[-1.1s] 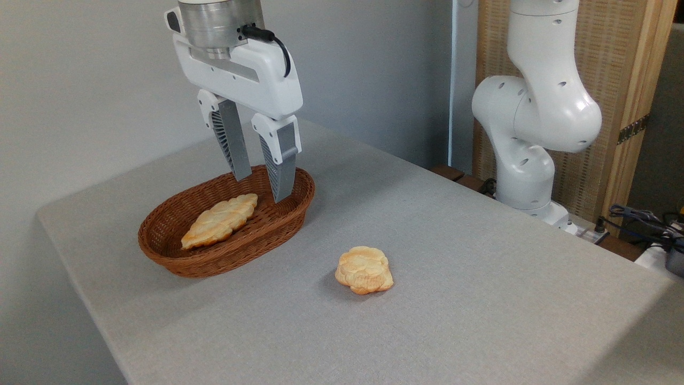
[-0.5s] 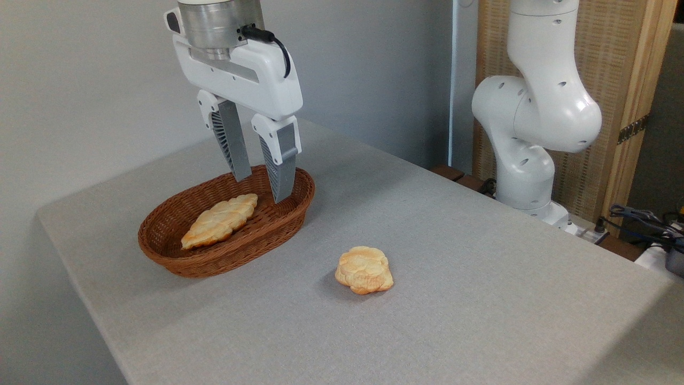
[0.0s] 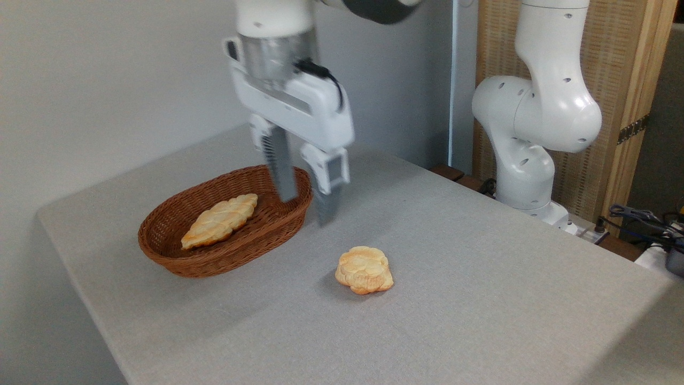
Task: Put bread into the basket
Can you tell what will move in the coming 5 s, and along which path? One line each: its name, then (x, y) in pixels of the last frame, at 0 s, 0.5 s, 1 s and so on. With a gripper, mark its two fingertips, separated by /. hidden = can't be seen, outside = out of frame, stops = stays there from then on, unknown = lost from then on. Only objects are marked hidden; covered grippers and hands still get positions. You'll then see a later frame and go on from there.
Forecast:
round bread roll: (364, 269) (364, 269) (364, 271) (354, 254) (338, 226) (271, 175) (254, 184) (256, 197) (259, 211) stops
robot gripper: (290, 198)/(326, 222) (326, 235)/(361, 264) (345, 259)/(377, 287) (337, 244)/(364, 266) (324, 218)/(344, 232) (259, 168)/(277, 182) (239, 176)/(261, 192) (251, 166)/(281, 187) (262, 156)/(301, 181) (256, 161)/(295, 185) (250, 165)/(288, 190)

